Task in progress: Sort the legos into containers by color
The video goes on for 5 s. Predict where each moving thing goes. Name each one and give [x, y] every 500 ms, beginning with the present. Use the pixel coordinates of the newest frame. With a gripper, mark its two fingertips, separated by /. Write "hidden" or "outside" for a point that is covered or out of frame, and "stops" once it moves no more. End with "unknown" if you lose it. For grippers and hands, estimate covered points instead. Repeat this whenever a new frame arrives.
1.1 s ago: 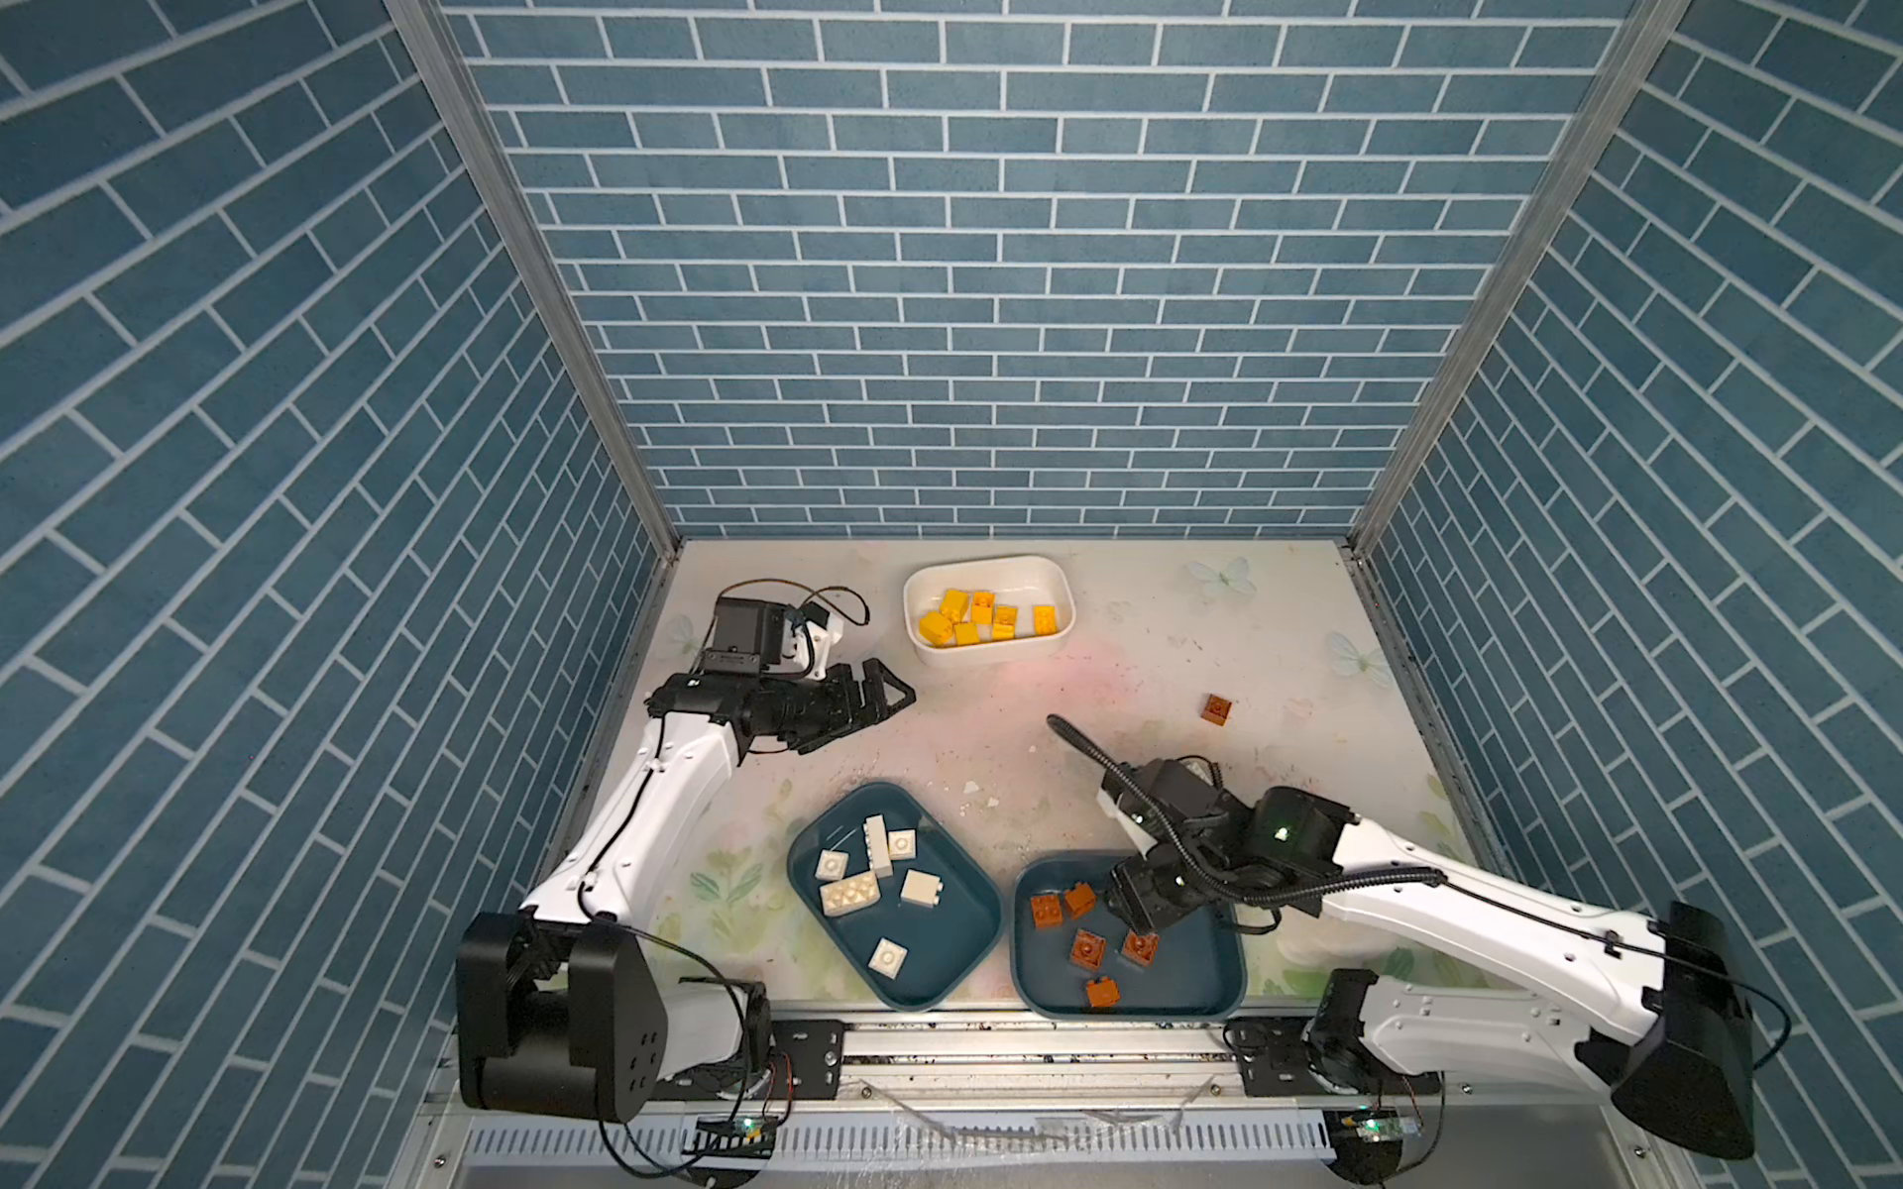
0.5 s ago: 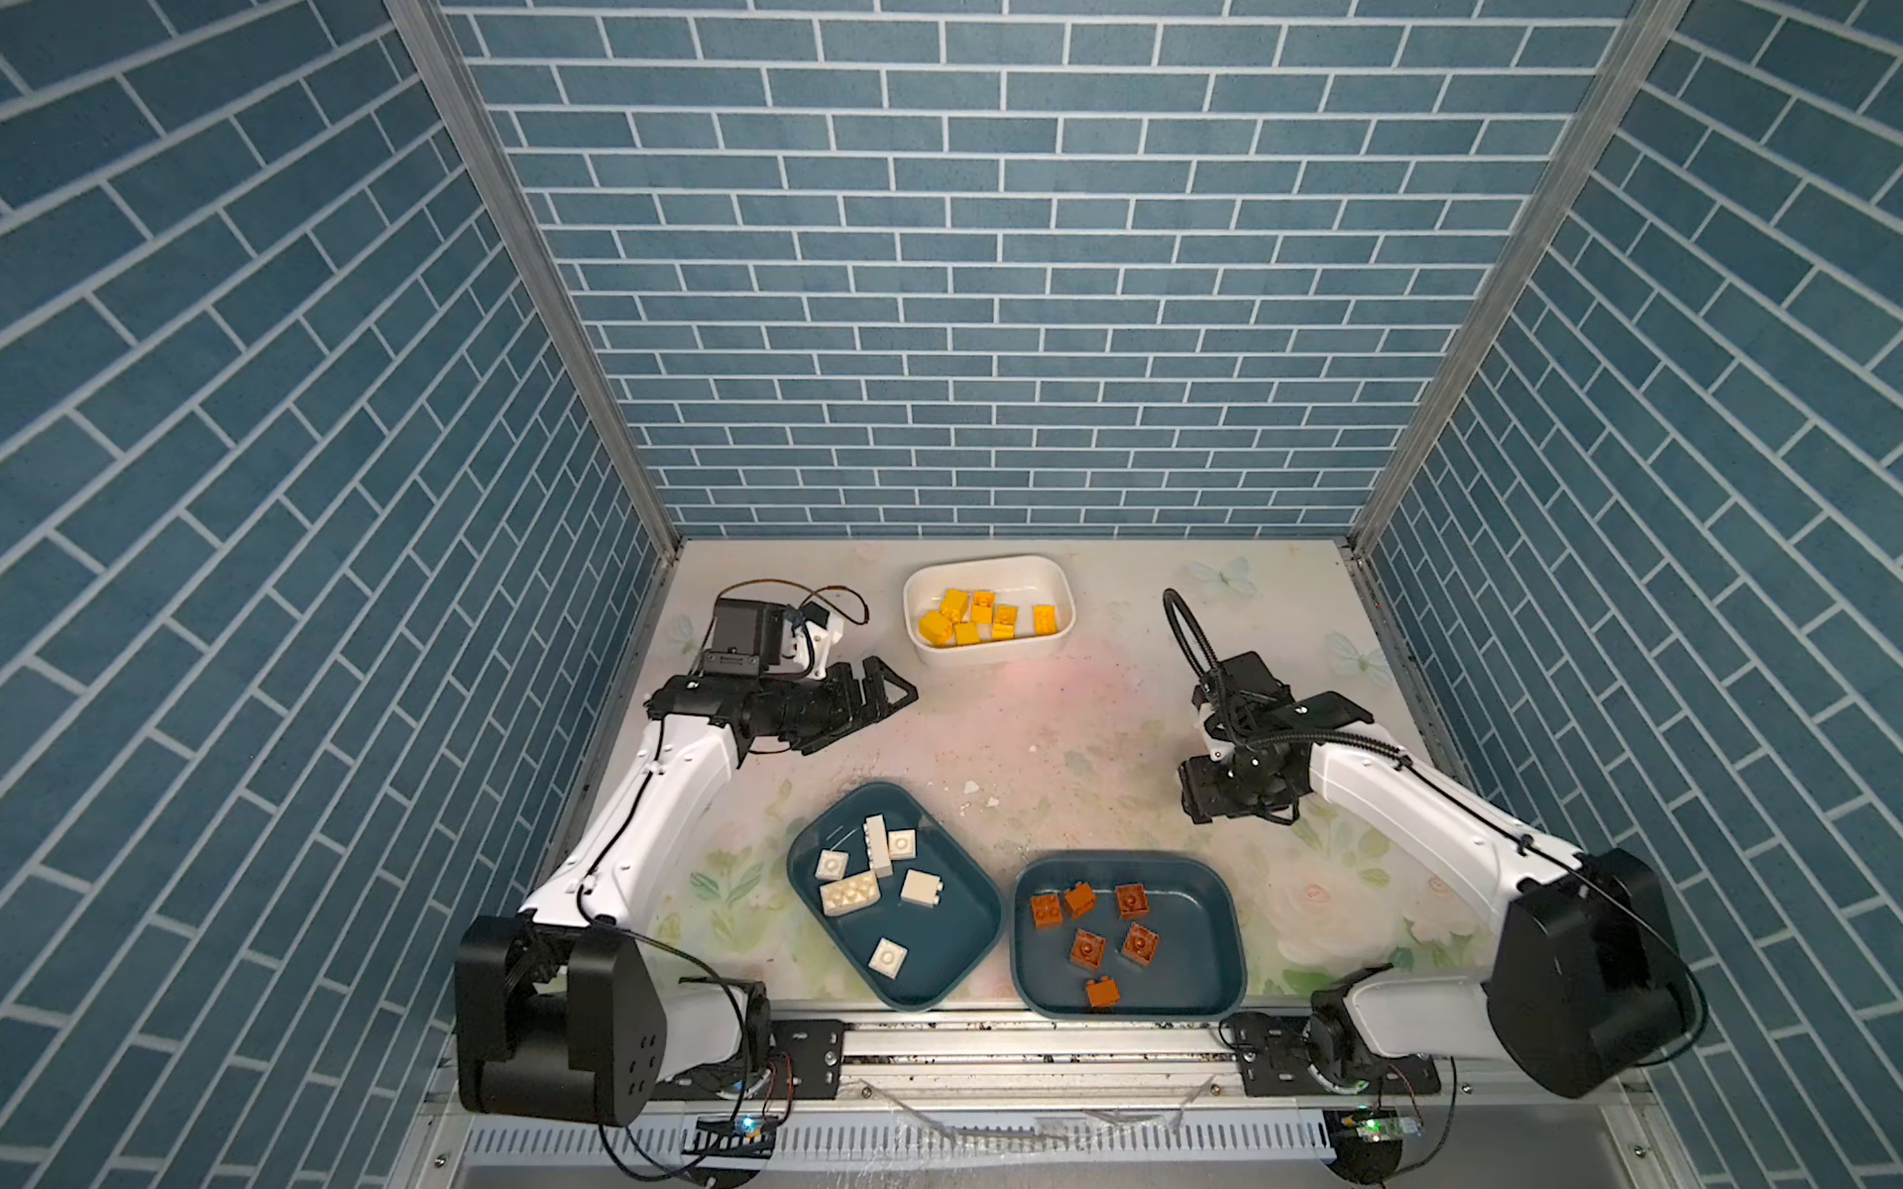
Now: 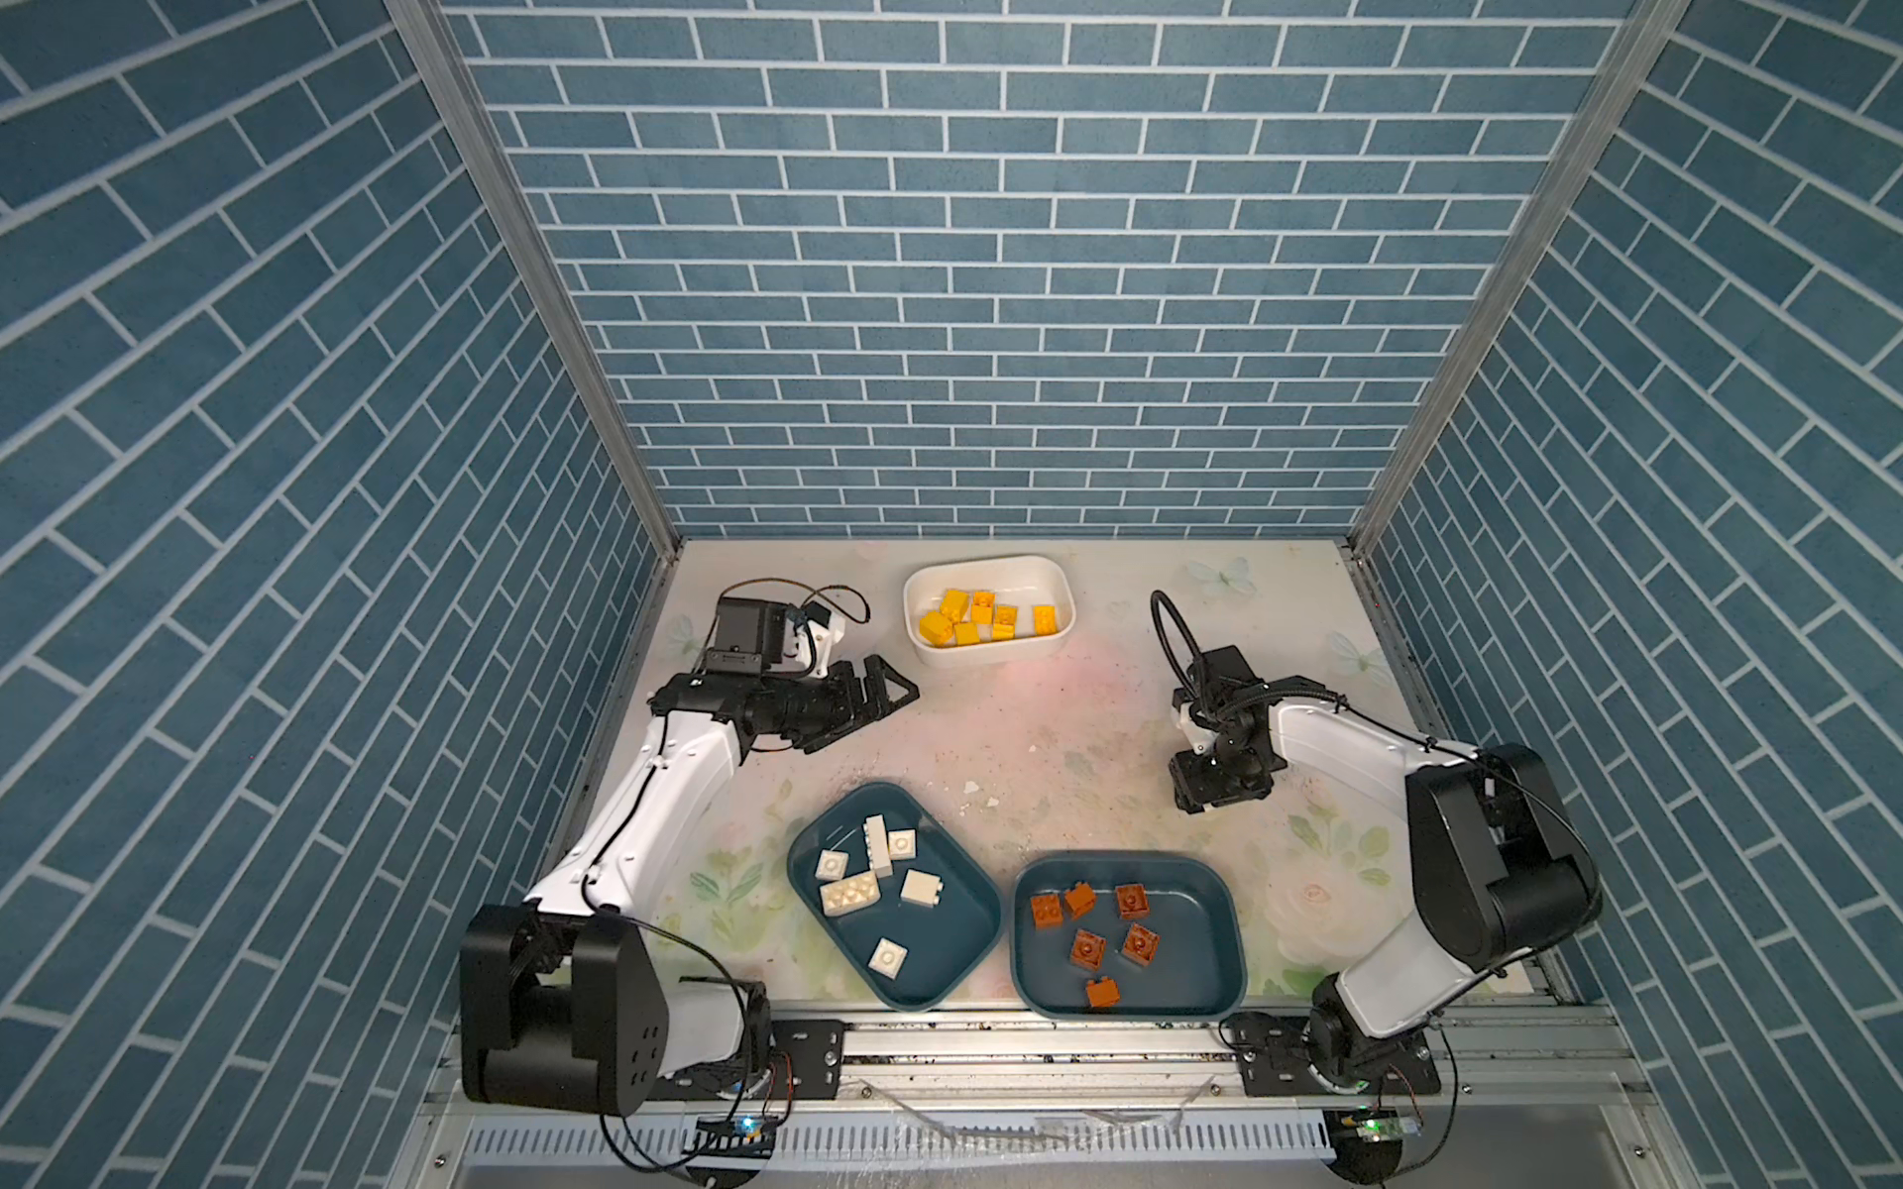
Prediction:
long white lego brick: [1216, 806] [1213, 791] [1032, 797] [889, 904] stops
white square lego brick: [889, 957] [889, 957] [889, 957] [889, 957] [931, 969] stops
robot's right gripper: [1180, 804]/[1218, 795] [1177, 787]/[1198, 781] [1029, 822]/[1046, 805] [888, 933]/[900, 900] [979, 863]/[1006, 818] [1174, 745]/[1218, 729] [1198, 699]/[1244, 709] [1198, 693]/[1235, 706] [1205, 704]/[1228, 712] [1202, 712]/[1225, 717] [1149, 834]/[1176, 830]

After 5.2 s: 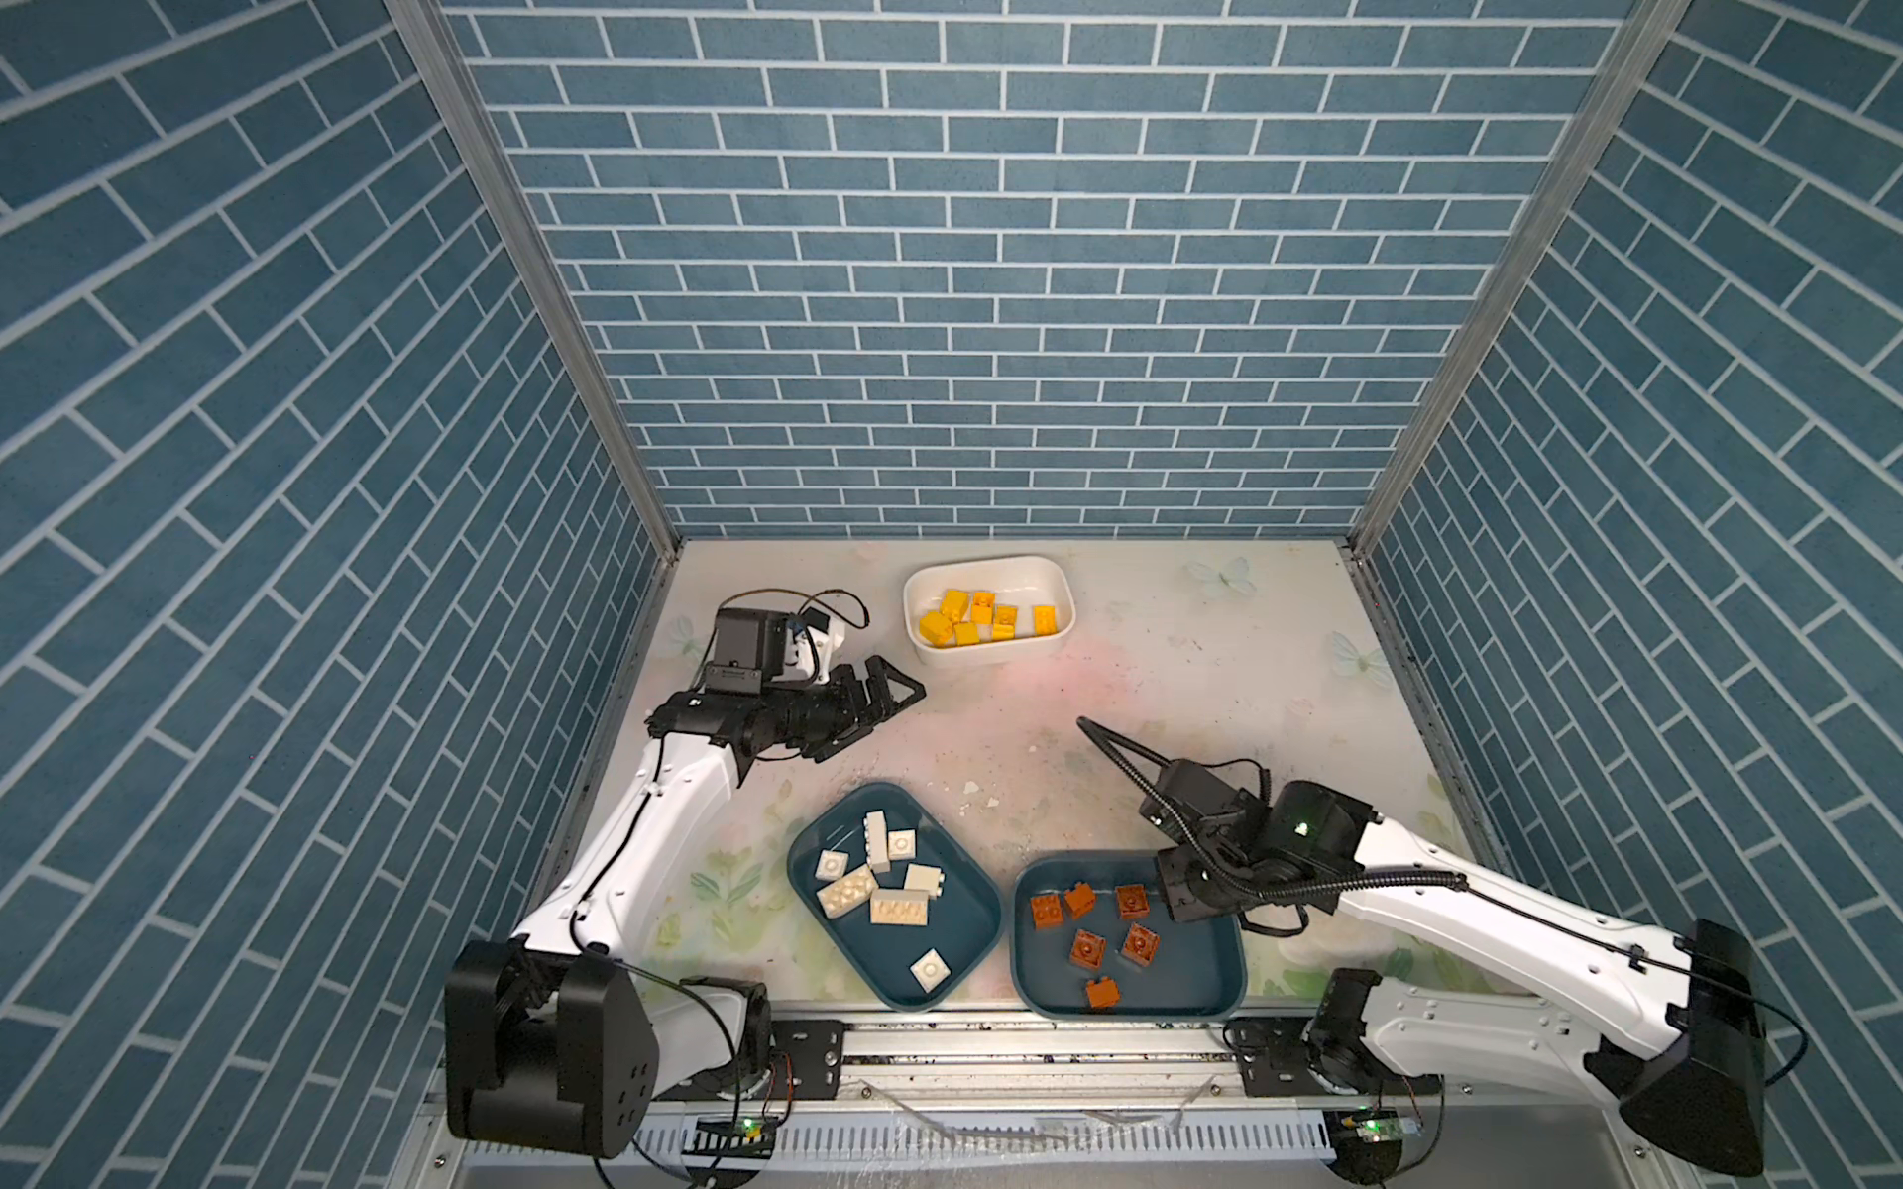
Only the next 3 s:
robot's left gripper: [874, 724]/[923, 691] [849, 734]/[909, 712] [770, 698]/[844, 702] [753, 694]/[824, 697] stops
robot's right gripper: [1166, 891]/[1193, 887] [1173, 827]/[1232, 831] [1248, 720]/[1328, 736] [1266, 693]/[1342, 710] [1263, 659]/[1339, 671] [1259, 704]/[1334, 712] [1265, 703]/[1338, 713]

